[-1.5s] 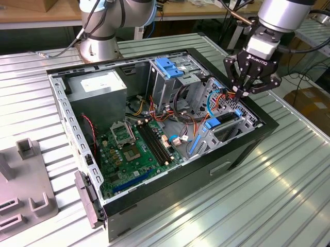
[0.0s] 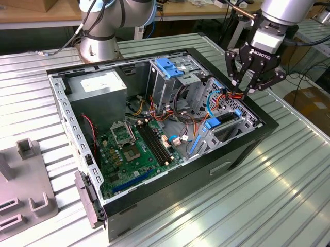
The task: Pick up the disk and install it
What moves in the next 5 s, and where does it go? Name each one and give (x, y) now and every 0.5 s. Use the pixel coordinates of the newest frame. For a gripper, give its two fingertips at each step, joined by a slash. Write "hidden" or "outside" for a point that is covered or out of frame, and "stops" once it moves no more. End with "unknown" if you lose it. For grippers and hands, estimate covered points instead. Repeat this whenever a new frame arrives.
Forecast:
gripper: (235, 92)/(243, 96) (235, 92)/(243, 96) (236, 92)/(245, 95) (239, 91)/(247, 94) (241, 90)/(249, 93) (241, 90)/(250, 93) (241, 90)/(252, 93) (240, 91)/(251, 93) (240, 91)/(251, 93) (241, 92)/(249, 93) (243, 93)/(247, 93)

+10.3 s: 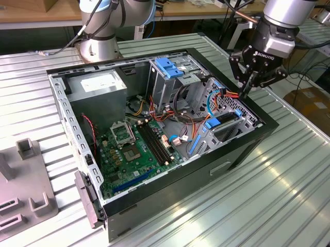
gripper: (241, 93)/(244, 94) (241, 93)/(244, 94) (241, 93)/(243, 94) (241, 93)/(243, 95) (240, 94)/(242, 95) (237, 95)/(240, 96) (237, 95)/(239, 97) (236, 95)/(239, 97) (236, 95)/(238, 97) (235, 97)/(237, 99) (235, 98)/(237, 99)

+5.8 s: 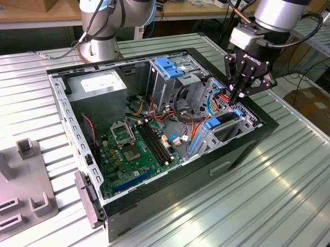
multicolored SATA power cable: (223, 99) (222, 100) (221, 100) (221, 101) (220, 102) (220, 103) (220, 104) stops
gripper: (234, 98)/(236, 100) (233, 99)/(235, 100) (233, 99)/(235, 100) (230, 100)/(232, 102) (230, 102)/(232, 104) (231, 104)/(233, 105) (231, 106)/(233, 108) (231, 107)/(233, 109) stops

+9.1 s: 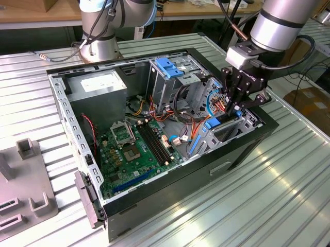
gripper: (229, 110)/(231, 112) (229, 108)/(233, 112) (231, 106)/(235, 109) (233, 107)/(233, 107) (233, 107)/(233, 107) (233, 107)/(233, 107) (234, 106)/(234, 106) (236, 102)/(236, 103) (236, 101)/(236, 101) (238, 98)/(238, 98) (241, 90)/(241, 90)

